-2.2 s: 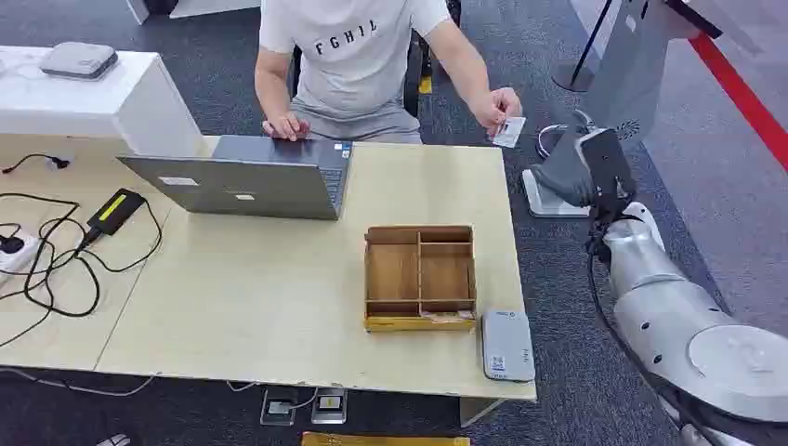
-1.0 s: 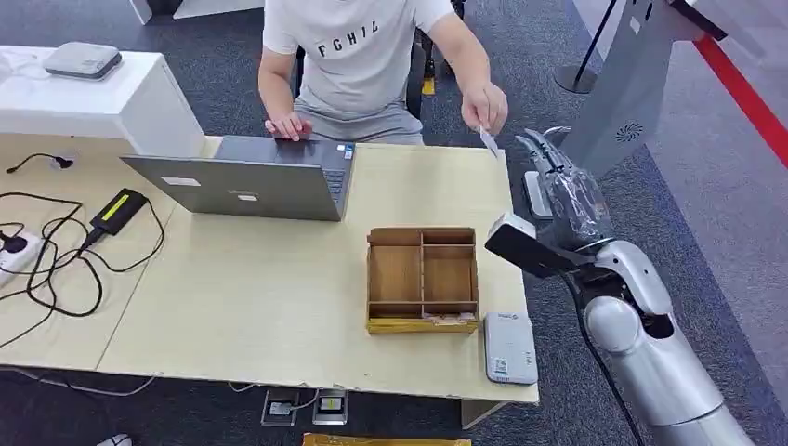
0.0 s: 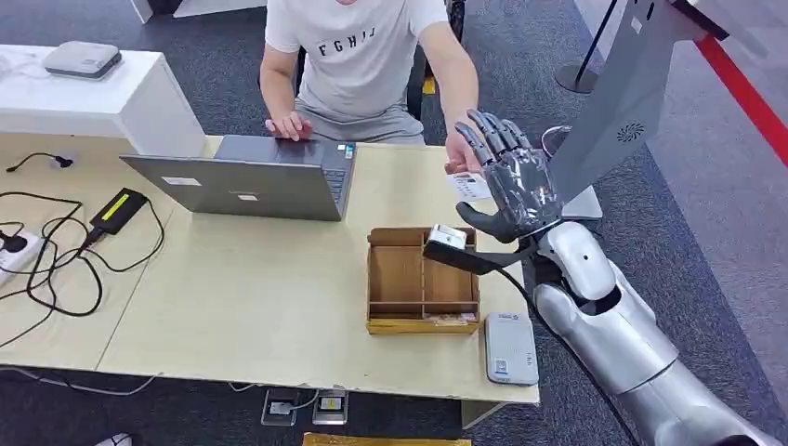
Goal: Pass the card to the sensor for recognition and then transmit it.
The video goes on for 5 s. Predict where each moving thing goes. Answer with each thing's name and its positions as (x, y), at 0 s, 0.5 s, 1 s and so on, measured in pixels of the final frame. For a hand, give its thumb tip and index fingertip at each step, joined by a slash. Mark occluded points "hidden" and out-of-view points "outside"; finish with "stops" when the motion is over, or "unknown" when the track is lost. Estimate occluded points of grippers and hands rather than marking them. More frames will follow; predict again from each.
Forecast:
white ID card: (470, 186) (458, 206) (459, 205) (468, 213) (484, 230) (500, 255) (506, 273) (520, 284) (531, 295) (534, 307) (533, 319)
robot hand: (459, 207)/(458, 124) (458, 223)/(448, 140) (457, 205)/(448, 188) (469, 208)/(460, 205) (487, 222)/(479, 222) (505, 246)/(497, 247) (513, 263)/(505, 263) (526, 275)/(518, 275) (538, 287)/(529, 287) (543, 299)/(534, 298) (547, 313)/(537, 309)
human hand on the right: (473, 170)/(449, 171) (462, 190)/(440, 190) (457, 189)/(434, 189) (431, 179)/(422, 184) (409, 173)/(411, 183) (404, 175)/(406, 185) stops

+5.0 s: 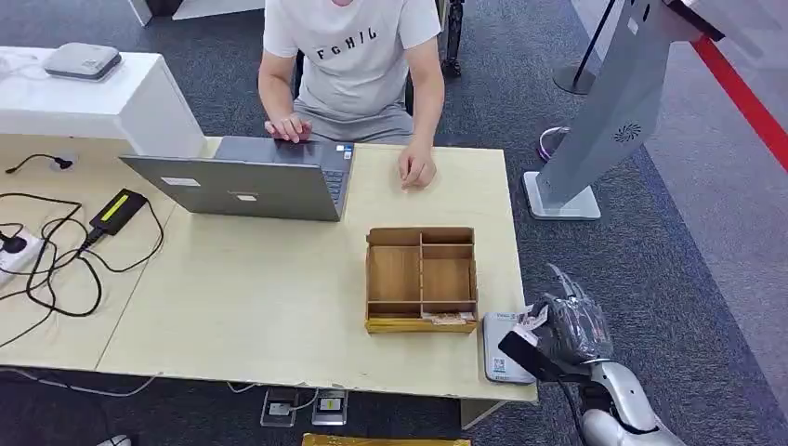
white ID card: (533, 319) (532, 328) (545, 301) (504, 249) (448, 194) (420, 181) hidden hidden (399, 169) stops
robot hand: (547, 313)/(537, 309) (547, 323)/(537, 322) (555, 294)/(545, 292) (511, 245)/(502, 245) (455, 193)/(447, 196) (423, 177)/(415, 180) (401, 200)/(393, 156) (419, 212)/(423, 138) (466, 210)/(490, 139) (470, 261)/(501, 180) (459, 309)/(485, 226)
human hand on the right: (403, 175)/(404, 186) (404, 175)/(405, 186) (403, 175)/(404, 186) (402, 168)/(409, 181) (402, 160)/(416, 174) (394, 167)/(413, 179) (396, 146)/(410, 158) (395, 136)/(403, 150) (384, 152)/(389, 167) (383, 168)/(389, 186) (388, 167)/(393, 183)

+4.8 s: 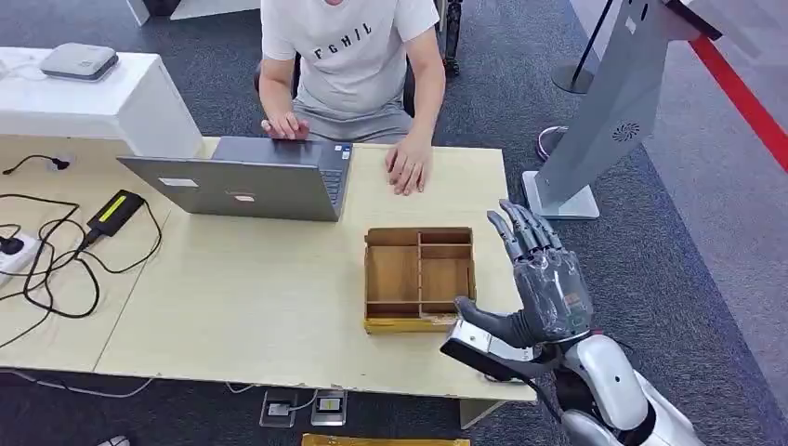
robot hand: (459, 301)/(490, 214) (458, 323)/(478, 243) (447, 327)/(460, 251) (436, 331)/(442, 260) (438, 329)/(445, 257) (442, 328)/(449, 257) (444, 328)/(451, 258) (443, 322)/(446, 271) (445, 312)/(435, 310) (443, 310)/(433, 312) (438, 314)/(428, 318)

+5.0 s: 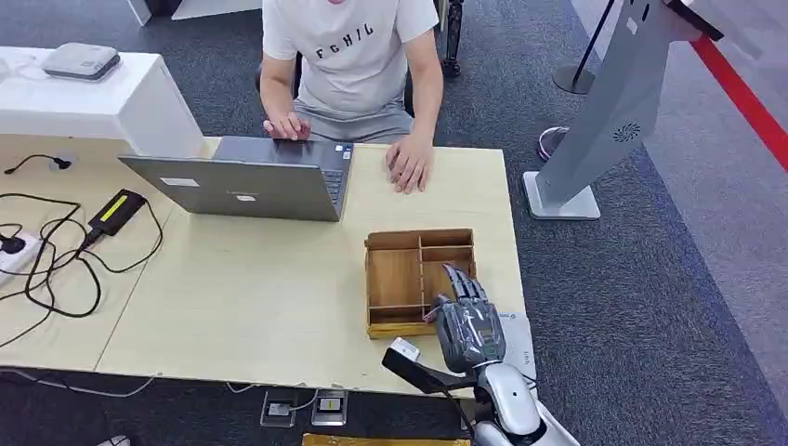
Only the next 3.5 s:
brown patterned card: (437, 313) (431, 289) (430, 263) (419, 238) (400, 216) (381, 195) (386, 167) (404, 142)
robot hand: (438, 314)/(428, 318) (443, 276)/(436, 274) (447, 243)/(439, 239) (434, 220)/(425, 214) (409, 201)/(401, 194) (385, 183)/(378, 173) (379, 180)/(384, 145) (384, 187)/(406, 118)
human hand on the right: (387, 165)/(392, 182) (387, 163)/(392, 181) (387, 162)/(392, 180) (386, 162)/(392, 180) (385, 164)/(391, 181) (383, 166)/(391, 181) (392, 152)/(400, 165) (404, 132)/(412, 143)

